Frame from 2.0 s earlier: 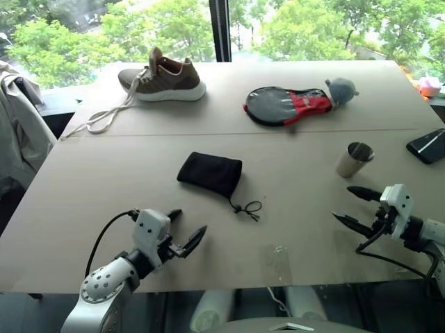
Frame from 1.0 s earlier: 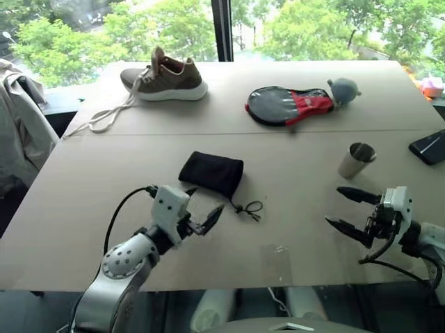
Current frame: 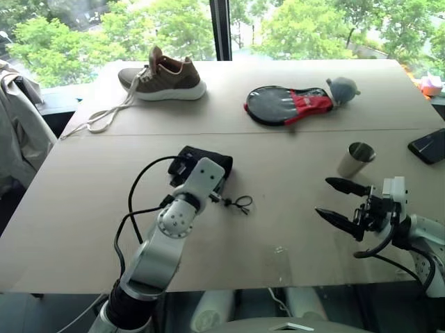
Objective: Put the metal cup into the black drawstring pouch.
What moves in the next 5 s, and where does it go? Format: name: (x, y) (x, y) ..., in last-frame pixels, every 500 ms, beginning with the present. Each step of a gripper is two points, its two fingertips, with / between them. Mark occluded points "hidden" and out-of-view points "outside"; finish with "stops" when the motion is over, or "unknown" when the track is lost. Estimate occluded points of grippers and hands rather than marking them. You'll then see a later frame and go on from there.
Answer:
black drawstring pouch: (202, 166) (177, 155) (216, 148) (235, 139) (241, 141) (245, 139) (252, 135) (250, 133) (256, 137) (260, 138) (262, 142)
metal cup: (355, 160) (355, 160) (355, 160) (355, 160) (358, 161) (333, 147) (269, 131) hidden hidden hidden hidden
left gripper: (214, 167)/(225, 175) (186, 160)/(193, 162) (208, 146)/(213, 149) (224, 141)/(228, 145) (228, 141)/(232, 144) (233, 139)/(236, 144) (245, 136)/(248, 140) (252, 135)/(256, 139) (262, 140)/(266, 144) (263, 140)/(266, 144) (263, 135)/(266, 140)
right gripper: (325, 179)/(315, 208) (325, 180)/(315, 208) (337, 137)/(316, 168) (353, 149)/(341, 181) (363, 156)/(348, 178) (340, 147)/(329, 157) (275, 135)/(263, 144) (255, 129)/(249, 139) (250, 135)/(247, 144) (256, 150)/(251, 160) (260, 168)/(256, 180)

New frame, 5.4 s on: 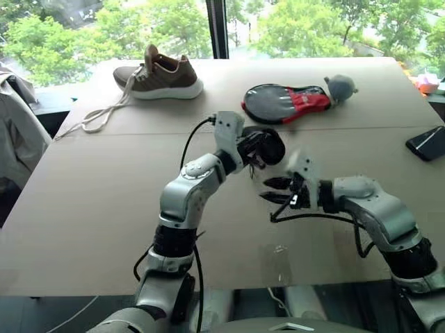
black drawstring pouch: (263, 145) (272, 142) (273, 137) (272, 135) (271, 132) (270, 132) (270, 133) (270, 135) (270, 140) (270, 145) (276, 144)
left gripper: (263, 132)/(266, 136) (271, 129)/(274, 133) (271, 124)/(275, 129) (270, 123)/(274, 128) (268, 120)/(271, 124) (266, 120)/(270, 124) (266, 120)/(270, 124) (257, 129)/(262, 136) (234, 153)/(243, 166) (211, 176)/(223, 196) (207, 165)/(222, 187)
right gripper: (263, 182)/(259, 195) (263, 151)/(256, 159) (267, 144)/(259, 152) (264, 147)/(260, 152) (260, 153)/(257, 156) (278, 158)/(275, 161) (289, 159)/(287, 162) (284, 163)/(278, 170) (271, 163)/(264, 172) (257, 163)/(251, 174) (270, 157)/(265, 166)

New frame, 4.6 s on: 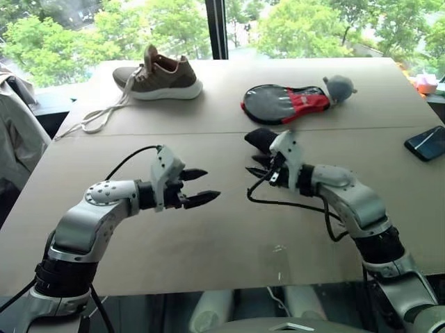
black drawstring pouch: (272, 145) (277, 144) (277, 144) (277, 144) (277, 144) (273, 139) (260, 125) (257, 124) (254, 124) (248, 124) (259, 119)
left gripper: (208, 173)/(221, 193) (207, 163)/(222, 185) (211, 164)/(224, 188) (212, 162)/(226, 186) (213, 161)/(227, 185) (215, 154)/(229, 178) (222, 123)/(239, 147) (237, 92)/(257, 115) (251, 60)/(274, 82) (265, 51)/(286, 74) (256, 50)/(280, 68)
right gripper: (251, 157)/(245, 167) (275, 157)/(270, 165) (277, 154)/(273, 164) (277, 157)/(273, 163) (276, 156)/(273, 159) (275, 128)/(272, 131) (279, 62)/(276, 65) (272, 48)/(268, 52) (264, 35)/(261, 39) (259, 26)/(256, 30) (256, 26)/(253, 30)

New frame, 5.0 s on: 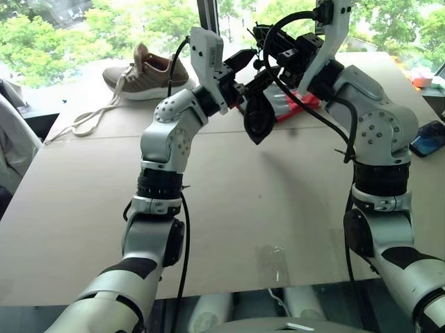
black drawstring pouch: (259, 119) (250, 126) (244, 121) (251, 114) (251, 123) (250, 132) (251, 147) (252, 174) (254, 178) (257, 179) (259, 180)
black smartphone: (429, 139) (429, 139) (430, 138) hidden hidden (442, 120) (443, 121) hidden hidden hidden hidden
left gripper: (256, 50)/(280, 68) (264, 58)/(272, 64) (263, 74)/(269, 79) (261, 84)/(266, 89) (262, 92)/(268, 98) (263, 101)/(268, 108) (240, 121)/(249, 132) (185, 149)/(204, 167) (185, 187)/(204, 209) (197, 208)/(214, 232) (208, 214)/(216, 224)
right gripper: (256, 26)/(253, 30) (254, 22)/(252, 26) (261, 2)/(259, 7) outside outside outside outside (317, 44)/(313, 47) (301, 151)/(300, 155) (280, 179)/(279, 183) (278, 178)/(276, 183)

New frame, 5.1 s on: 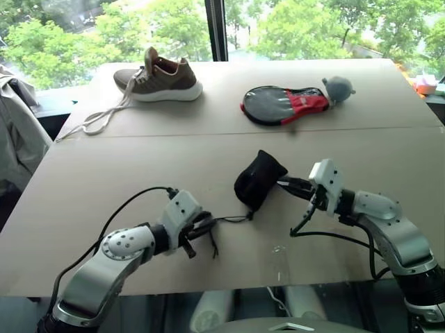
black drawstring pouch: (259, 180) (253, 176) (245, 169) (238, 164) (238, 165) (238, 165) (239, 165) (240, 164) (241, 164) (241, 164) (238, 154)
left gripper: (211, 214)/(216, 221) (210, 187)/(213, 190) (217, 150)/(219, 153) (223, 130)/(225, 133) (226, 124)/(228, 128) (220, 87)/(222, 90) (223, 104)/(228, 112) (225, 122)/(235, 134) (228, 136)/(240, 149) (234, 135)/(237, 138) (231, 90)/(232, 94)
right gripper: (279, 178)/(277, 182) (259, 168)/(259, 174) (236, 161)/(235, 173) (220, 156)/(218, 174) (218, 156)/(213, 167) (219, 155)/(215, 162) (220, 155)/(216, 162) (221, 154)/(217, 161) (221, 154)/(218, 160) (221, 154)/(218, 160) (221, 141)/(218, 146)

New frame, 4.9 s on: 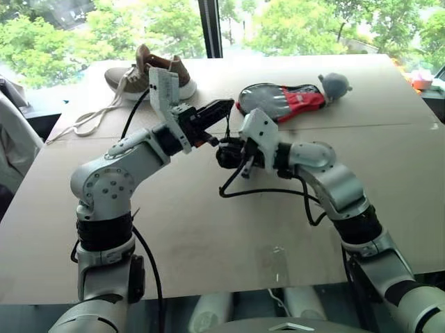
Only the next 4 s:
black drawstring pouch: (239, 154) (236, 156) (232, 156) (230, 149) (230, 149) (231, 150) (232, 148) (247, 164) (256, 166)
left gripper: (232, 99)/(234, 103) (225, 55)/(227, 59) (224, 44)/(226, 49) (223, 42)/(225, 46) (222, 24)/(224, 28) (223, 1)/(225, 5) outside (197, 125)/(201, 130) (193, 180)/(207, 196)
right gripper: (222, 140)/(219, 145) (220, 144)/(216, 150) (218, 146)/(212, 161) (215, 136)/(208, 145) (216, 136)/(210, 143) (219, 140)/(214, 148) (228, 151)/(224, 159) (258, 171)/(255, 177) (296, 185)/(291, 200)

